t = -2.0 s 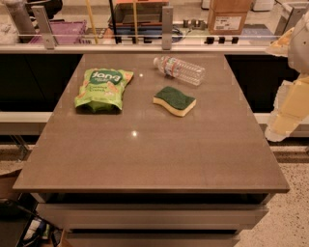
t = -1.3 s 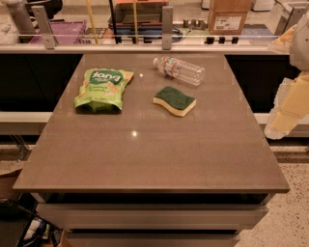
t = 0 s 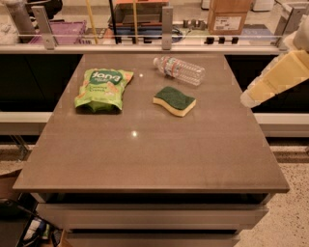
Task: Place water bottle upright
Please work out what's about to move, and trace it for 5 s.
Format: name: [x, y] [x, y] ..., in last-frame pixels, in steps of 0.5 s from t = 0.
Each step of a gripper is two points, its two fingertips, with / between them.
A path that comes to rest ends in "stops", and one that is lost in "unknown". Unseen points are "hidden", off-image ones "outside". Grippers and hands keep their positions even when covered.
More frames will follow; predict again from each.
robot gripper with yellow fingers: [246, 101]/[285, 42] [249, 82]/[287, 42] [249, 66]/[285, 38] [242, 54]/[273, 31] [231, 48]/[262, 27] [220, 47]/[250, 27] [210, 46]/[239, 26] [203, 51]/[231, 30] [197, 56]/[223, 35] [190, 61]/[215, 39] [183, 66]/[208, 44]

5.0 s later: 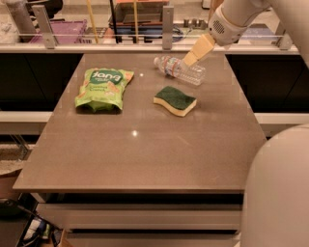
green and yellow sponge: [175, 101] [175, 101] [175, 101] [175, 101] [175, 101] [175, 101] [175, 101] [174, 96] [173, 80] [191, 94] [190, 96]
robot gripper with yellow fingers: [183, 66]/[208, 44] [179, 69]/[202, 48] [171, 72]/[193, 51] [163, 76]/[184, 55] [161, 78]/[181, 56] [163, 78]/[181, 56] [167, 79]/[184, 57] [165, 82]/[181, 62] [168, 81]/[178, 68] stops

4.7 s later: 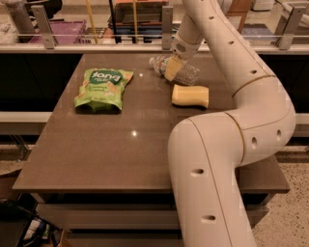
clear plastic water bottle: [175, 70] [175, 70] [176, 67] [179, 61] [183, 51] [184, 42] [185, 36] [185, 31] [183, 27] [182, 25] [179, 18]
robot gripper with yellow fingers: [168, 79]/[177, 68] [168, 79]/[177, 68] [169, 76]/[178, 65] [172, 70]/[181, 58] [174, 58]/[184, 47] [175, 50]/[185, 38] [175, 43]/[186, 32] [175, 39]/[186, 28] [173, 35]/[184, 24] [171, 33]/[183, 22] [168, 27]/[180, 15]

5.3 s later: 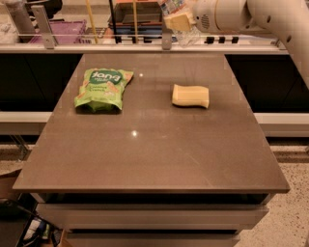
clear plastic water bottle: [177, 14] [175, 14] [176, 17] [178, 20] [181, 23] [182, 24] [184, 25] [185, 29] [186, 33] [188, 39] [191, 45]
robot gripper with yellow fingers: [166, 23]/[178, 12] [164, 22]/[177, 12] [165, 24]/[178, 14] [168, 27]/[181, 17] [170, 30]/[183, 20] [172, 31]/[186, 21] [174, 32]/[188, 22] [175, 36]/[190, 26] [176, 40]/[191, 31] [178, 45]/[193, 36] [182, 51]/[196, 41]

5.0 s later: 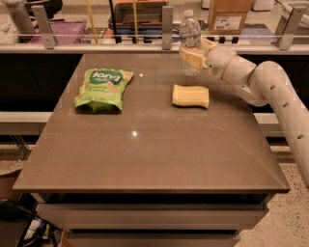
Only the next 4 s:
clear plastic water bottle: [191, 45] [192, 46] [193, 47] [194, 49] [196, 50] [195, 50] [192, 50] [183, 52] [158, 58]
robot gripper with yellow fingers: [182, 51]/[196, 41] [182, 52]/[197, 43] [183, 54]/[198, 44] [185, 55]/[199, 45] [187, 56]/[202, 46] [185, 56]/[200, 46] [182, 56]/[198, 46] [177, 60]/[201, 44] [174, 68]/[207, 40]

